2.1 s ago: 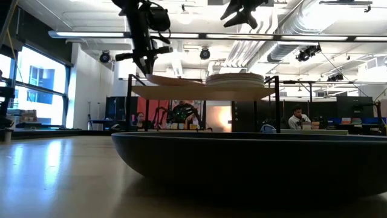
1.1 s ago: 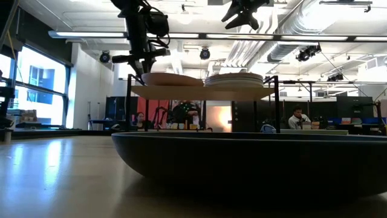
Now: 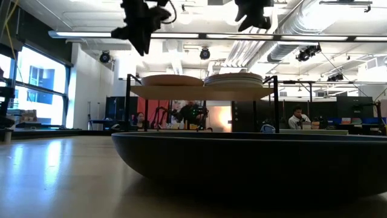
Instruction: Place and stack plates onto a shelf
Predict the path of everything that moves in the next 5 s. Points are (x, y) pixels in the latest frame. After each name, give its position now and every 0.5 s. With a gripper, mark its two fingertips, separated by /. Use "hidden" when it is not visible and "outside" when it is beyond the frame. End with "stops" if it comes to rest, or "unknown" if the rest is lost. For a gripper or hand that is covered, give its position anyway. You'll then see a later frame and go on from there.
white plate: hidden hidden hidden hidden hidden hidden hidden hidden hidden (386, 80) (351, 75)
robot's left gripper: (143, 57)/(146, 55) (140, 38)/(141, 36) (133, 19)/(134, 17) (138, 13)/(139, 10) (142, 12)/(143, 9) (142, 12)/(143, 9) (142, 12)/(143, 9) (142, 12)/(143, 9) (142, 12)/(143, 9) (144, 16)/(145, 13) (148, 26)/(150, 24)
robot's right gripper: (236, 22)/(239, 30) (261, 24)/(267, 33) (326, 29)/(339, 38) outside outside outside outside outside outside outside (345, 48)/(345, 48)

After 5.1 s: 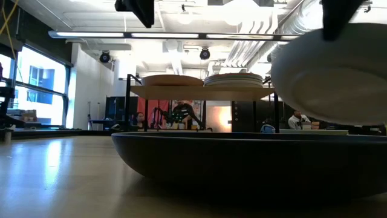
white plate: (343, 74) (272, 53) (237, 49) (223, 51) (219, 46) (218, 37) (216, 45) (209, 51) (200, 44) (182, 50) (172, 61)
robot's left gripper: (149, 29)/(151, 27) (152, 43)/(154, 42) (157, 57)/(160, 56) (174, 57)/(182, 53) (173, 60)/(182, 56) (175, 63)/(182, 60) (179, 62)/(180, 61) (176, 65)/(176, 64) (172, 54)/(172, 53) (158, 52)/(158, 52) (146, 61)/(146, 61)
robot's right gripper: (329, 44)/(329, 44) (281, 21)/(281, 21) (270, 23)/(270, 23) (256, 35)/(256, 35) (252, 34)/(252, 34) (247, 17)/(247, 17) (252, 18)/(252, 18) (255, 17)/(249, 20) (264, 16)/(258, 20) (260, 19)/(256, 23) (252, 34)/(250, 36)

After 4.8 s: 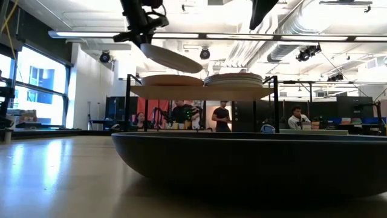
white plate: (172, 58) (172, 65) (172, 70) (172, 73) (172, 76) stops
robot's left gripper: (149, 58)/(150, 58) (148, 67)/(148, 67) (149, 72)/(150, 72) (149, 74)/(150, 74) (148, 74)/(151, 73) (147, 74)/(149, 74) (152, 72)/(154, 71) (151, 65)/(154, 64) (145, 53)/(147, 51) (134, 40)/(135, 38) (119, 24)/(121, 21)
robot's right gripper: (256, 27)/(253, 30) (249, 43)/(248, 44) (252, 48)/(251, 49) (254, 49)/(252, 49) (254, 49)/(252, 49) (256, 49)/(254, 50) (262, 51)/(261, 53) (271, 48)/(271, 52) (288, 46)/(288, 52) (312, 48)/(311, 56) (298, 53)/(297, 64)

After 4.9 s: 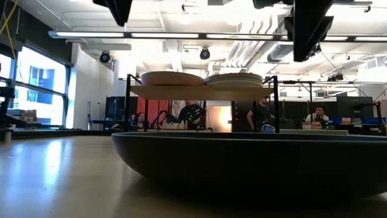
black plate: (266, 164) (266, 164) (266, 164) (266, 164) (266, 164) (270, 163) (276, 147) (283, 121) (289, 94) (270, 47) (252, 40)
robot's left gripper: (122, 27)/(124, 25) (92, 31)/(95, 30) (71, 53)/(74, 52) (72, 76)/(77, 75) (76, 77)/(81, 76) (77, 77)/(82, 76) (86, 79)/(91, 78) (98, 82)/(102, 81) (92, 84)/(96, 84) (100, 67)/(103, 66) (93, 67)/(95, 66)
robot's right gripper: (300, 49)/(300, 60) (312, 87)/(310, 94) (301, 109)/(300, 116) (289, 113)/(290, 120) (286, 132)/(287, 137) (293, 153)/(293, 156) (293, 154)/(293, 154) (276, 124)/(276, 124) (278, 91)/(278, 91) (271, 53)/(271, 53) (263, 45)/(263, 45)

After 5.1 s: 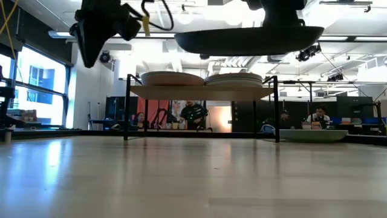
black plate: (249, 41) (236, 53) (228, 59) (220, 58) (214, 53) (211, 55) (200, 57) (195, 54) (188, 57) (180, 63) (172, 69)
robot's left gripper: (89, 68)/(91, 67) (112, 73)/(117, 71) (157, 65)/(162, 61) (170, 60)/(175, 55) (170, 60)/(174, 56) (172, 59)/(172, 59) (164, 64)/(164, 63) (162, 60)/(162, 60) (157, 55)/(157, 55) (144, 62)/(144, 62) (145, 70)/(145, 70)
robot's right gripper: (263, 46)/(263, 46) (257, 53)/(257, 53) (251, 59)/(251, 59) (246, 58)/(246, 58) (242, 56)/(242, 56) (242, 55)/(242, 55) (233, 49)/(238, 55) (235, 41)/(241, 48) (236, 43)/(240, 49) stops

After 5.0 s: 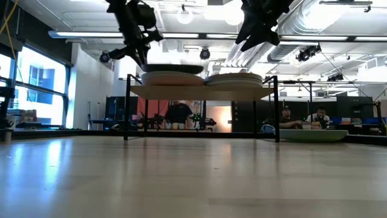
robot's left gripper: (145, 70)/(145, 70) (146, 73)/(146, 73) (147, 78)/(147, 78) (147, 77)/(149, 76) (142, 75)/(146, 74) (144, 62)/(148, 60) (148, 38)/(151, 35) (152, 15)/(154, 10) (148, 4)/outside outside outside
robot's right gripper: (237, 44)/(241, 50) (238, 46)/(243, 51) (238, 46)/(243, 51) (239, 46)/(243, 52) (239, 46)/(243, 52) (240, 47)/(245, 53) (267, 59)/(271, 64) (297, 65)/(301, 67) (301, 56)/(307, 58) (312, 60)/(321, 59) (297, 62)/(306, 63)

